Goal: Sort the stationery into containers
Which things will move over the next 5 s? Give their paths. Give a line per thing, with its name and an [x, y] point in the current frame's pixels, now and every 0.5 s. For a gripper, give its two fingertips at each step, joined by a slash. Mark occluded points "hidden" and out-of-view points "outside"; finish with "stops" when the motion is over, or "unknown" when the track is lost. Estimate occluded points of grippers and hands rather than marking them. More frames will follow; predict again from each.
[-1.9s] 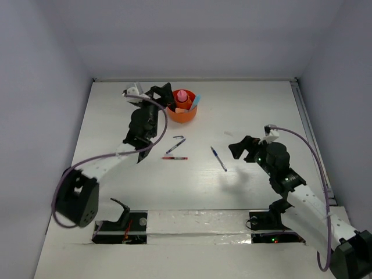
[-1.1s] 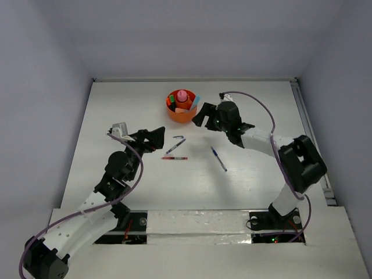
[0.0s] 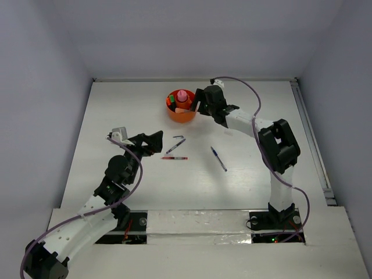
robot's right gripper: [192, 104]/[206, 108] [201, 97]/[215, 100] [196, 98]/[212, 100] [189, 110]/[204, 112] [195, 109]/[210, 110] [196, 105]/[213, 106] [190, 111]/[206, 111] [198, 105]/[214, 106] [203, 98]/[218, 99] [203, 94]/[218, 95] [208, 93]/[222, 94]

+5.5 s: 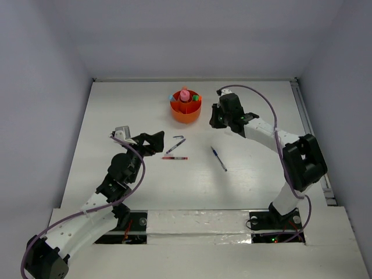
red pen: [175, 158] [175, 158] [175, 158] [175, 158] [175, 158] [174, 159] [173, 159] [174, 155] stops
dark-tipped clear pen: [176, 146] [176, 146] [176, 146] [176, 146] [176, 146] hidden hidden hidden [175, 138] stops
robot's left gripper: [145, 133]/[162, 131] [151, 133]/[159, 132] [160, 134]/[162, 134] [160, 135]/[165, 136] [148, 134]/[157, 133] [147, 134]/[156, 133] [144, 134]/[152, 133] [143, 139]/[151, 138] [161, 148]/[169, 149] [172, 149]/[177, 150] [176, 148]/[178, 148]
robot's right gripper: [211, 121]/[212, 121] [212, 136]/[221, 135] [213, 157]/[221, 154] [213, 153]/[221, 151] [176, 157]/[181, 151] [176, 159]/[180, 153] [175, 162]/[176, 162] [176, 172]/[177, 172] [177, 152]/[177, 152] [175, 153]/[175, 152] [174, 155]/[174, 155]

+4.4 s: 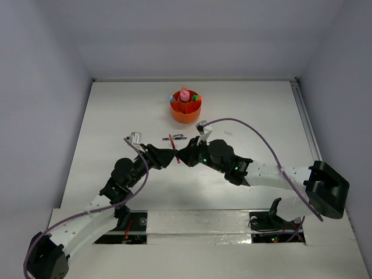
red pen: [174, 149] [173, 152] [173, 152] [176, 157] [178, 159] [181, 155] [185, 151] [184, 152] [183, 153] [181, 150] [175, 147]
robot's left gripper: [171, 149]/[176, 150] [175, 148]/[178, 148] [177, 148]/[178, 148] [180, 152]/[181, 153] [183, 155]/[183, 155] [181, 153]/[185, 156] [181, 154]/[186, 157] [185, 153]/[187, 154] [185, 153]/[187, 154] [185, 153]/[186, 153] [178, 149]/[179, 150]
robot's right gripper: [175, 152]/[175, 152] [174, 155]/[175, 155] [174, 157]/[176, 155] [179, 144]/[189, 137] [172, 148]/[180, 143] [175, 145]/[176, 144] [182, 138]/[182, 138] [179, 143]/[180, 143] [179, 141]/[180, 141] [178, 141]/[182, 139] [216, 130]/[216, 130]

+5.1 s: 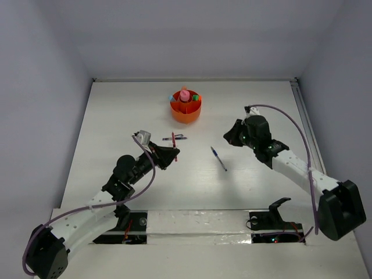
clear pen cap: hidden hidden hidden [228, 133] hidden hidden hidden hidden hidden [220, 129] [218, 129]
robot's right gripper: [223, 135]/[223, 135] [222, 138]/[233, 143] [221, 128]/[232, 132] [223, 124]/[231, 127] [215, 126]/[222, 127] [205, 132]/[212, 131] [207, 131]/[218, 131] [212, 133]/[223, 134] [213, 128]/[222, 128] [216, 127]/[223, 126] [216, 127]/[220, 127]

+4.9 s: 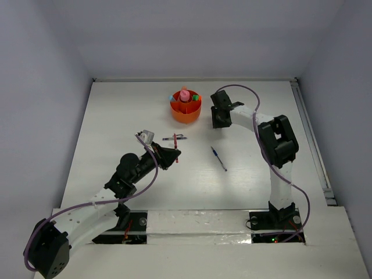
red pen: [176, 148] [176, 148] [177, 149] [180, 151] stops
clear pen cap: [218, 129] [217, 129] [215, 127] [206, 125] [189, 128] [184, 130] [182, 132] stops
robot's left gripper: [179, 150]/[180, 151] [179, 150]/[180, 151] [179, 150]/[180, 151] [183, 154]/[184, 154] stops
robot's right gripper: [216, 127]/[221, 127] [216, 127]/[219, 127] [217, 128]/[218, 128] [205, 119]/[205, 119] [188, 124]/[188, 124] [183, 128]/[184, 128] stops

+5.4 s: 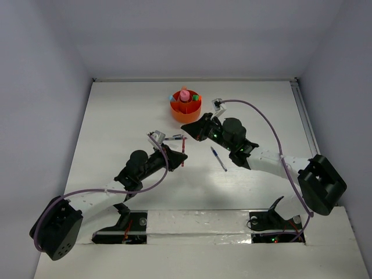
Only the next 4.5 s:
red pen: [183, 152] [183, 151] [183, 151] [183, 154] [184, 158] [185, 162] [183, 160] [181, 153] [183, 155] [185, 159]
clear pen cap: [181, 130] [182, 131] [182, 133] [183, 137] [184, 141] [185, 145] [183, 141] [178, 135] [179, 138] [182, 142]
robot's left gripper: [186, 154]/[186, 155] [185, 154]/[186, 154] [185, 153]/[186, 154] [186, 153]/[187, 154] [188, 155]/[189, 156] [187, 164]/[188, 165] [187, 168]/[188, 169] [184, 151]/[184, 152] [187, 157]/[187, 158] [190, 162]/[190, 163]
robot's right gripper: [182, 125]/[183, 125] [183, 125]/[183, 125] [181, 127]/[182, 127] [183, 132]/[183, 132] [185, 135]/[185, 134] [184, 145]/[184, 144] [184, 150]/[185, 149] [188, 178]/[192, 172] [192, 154]/[197, 141] [177, 146]/[181, 136]

